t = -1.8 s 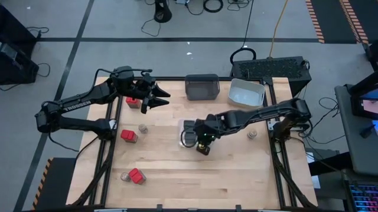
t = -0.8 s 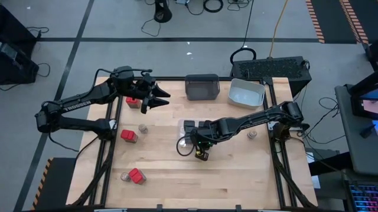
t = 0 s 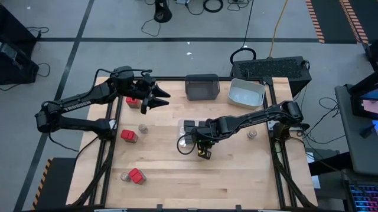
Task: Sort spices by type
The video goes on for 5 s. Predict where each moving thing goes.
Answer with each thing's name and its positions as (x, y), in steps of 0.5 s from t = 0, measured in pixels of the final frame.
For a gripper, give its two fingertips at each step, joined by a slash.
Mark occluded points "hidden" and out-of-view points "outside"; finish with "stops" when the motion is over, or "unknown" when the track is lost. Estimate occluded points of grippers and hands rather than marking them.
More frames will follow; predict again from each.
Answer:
robot's left gripper: (171, 96)/(169, 103) (171, 96)/(169, 103) (171, 96)/(169, 103) (171, 96)/(169, 103) (171, 95)/(169, 102) (169, 92)/(168, 100) (152, 88)/(151, 96) (146, 94)/(146, 102) (149, 95)/(149, 101) (146, 95)/(146, 99) (138, 104)/(139, 108)
robot's right gripper: (202, 143)/(202, 143) (202, 144)/(202, 144) (205, 141)/(205, 141) (208, 141)/(208, 141) (207, 139)/(207, 139) (204, 129)/(204, 129) (217, 116)/(217, 116) (217, 115)/(217, 115) (215, 106)/(215, 106) (216, 104)/(216, 104) (215, 109)/(215, 109)

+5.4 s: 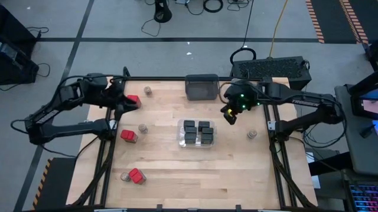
robot's left gripper: (137, 103)/(139, 108) (145, 101)/(143, 109) (150, 102)/(148, 108) (152, 94)/(151, 100) (153, 92)/(153, 97) stops
robot's right gripper: (220, 112)/(220, 112) (231, 120)/(233, 118) (232, 125)/(239, 120) (239, 128)/(245, 122) (250, 133)/(256, 126) (250, 136)/(258, 126) (251, 138)/(257, 127) (252, 139)/(256, 129) (252, 138)/(255, 132) (252, 137)/(255, 132) (253, 133)/(256, 128)

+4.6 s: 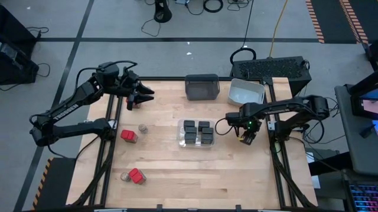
robot's right gripper: (253, 137)/(255, 132) (251, 130)/(254, 125) (239, 107)/(244, 103) (238, 96)/(243, 93) (243, 91)/(247, 87) (242, 89)/(246, 85) (239, 89)/(243, 85) (239, 90)/(242, 86) (238, 89)/(242, 86) (238, 91)/(243, 85) (239, 87)/(245, 81)

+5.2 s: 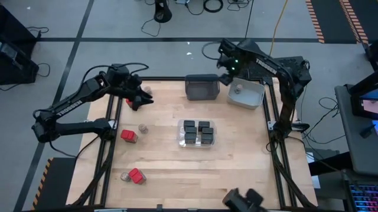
small silver-lidded spice jar: (143, 128) (143, 128) (143, 128) hidden hidden hidden hidden (151, 117) (163, 105) (174, 98) (175, 98)
robot's left gripper: (152, 98)/(153, 103) (140, 118)/(142, 123) (139, 121)/(142, 129) (138, 120)/(142, 130) (138, 121)/(142, 131) (139, 120)/(142, 130) (139, 122)/(141, 128) (151, 113)/(152, 120) (163, 102)/(164, 109) (174, 96)/(175, 103) (176, 95)/(176, 103)
robot's right gripper: (226, 82)/(231, 76) (195, 85)/(198, 76) (193, 92)/(196, 83) (193, 92)/(196, 83) (193, 92)/(196, 83) (193, 92)/(196, 83) (193, 92)/(196, 83) (196, 94)/(199, 85) (182, 101)/(183, 92) (175, 103)/(176, 94) (176, 105)/(177, 97)

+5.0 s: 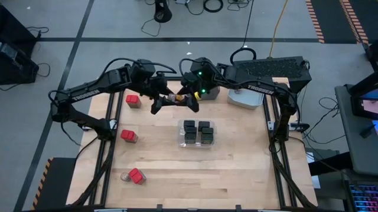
small silver-lidded spice jar: (175, 98) (175, 98) (177, 97) (182, 94) (188, 91) (189, 90) (186, 91) stops
robot's left gripper: (176, 95)/(176, 103) (176, 96)/(176, 103) (176, 96)/(175, 104) (169, 88)/(169, 98) (158, 69)/(154, 78) (182, 81)/(178, 88) (185, 85)/(182, 91) (188, 88)/(186, 95) stops
robot's right gripper: (176, 105)/(177, 97) (176, 106)/(176, 98) (176, 105)/(176, 99) (186, 105)/(185, 99) (193, 84)/(192, 79) (186, 99)/(184, 95) (185, 98)/(184, 94) (184, 97)/(184, 93) stops

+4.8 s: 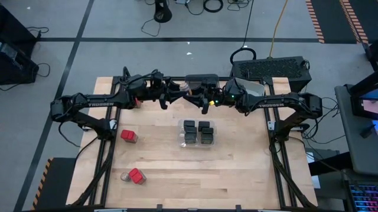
small silver-lidded spice jar: (185, 90) (184, 89) (180, 85) (177, 97) (174, 107) (173, 111) (173, 116) (175, 119) stops
robot's left gripper: (188, 87)/(187, 92) (188, 87)/(187, 92) (182, 82)/(180, 87) (178, 101)/(175, 105) (177, 105)/(174, 109) (177, 109)/(173, 113) (178, 116)/(173, 119) (181, 118)/(176, 121) stops
robot's right gripper: (184, 95)/(184, 91) (184, 98)/(184, 91) (193, 97)/(192, 89) (200, 95)/(200, 86) (190, 101)/(189, 91) (187, 106)/(184, 96) (182, 113)/(179, 103) (181, 114)/(178, 105) (181, 117)/(178, 107) (181, 122)/(177, 112) (179, 123)/(175, 114)

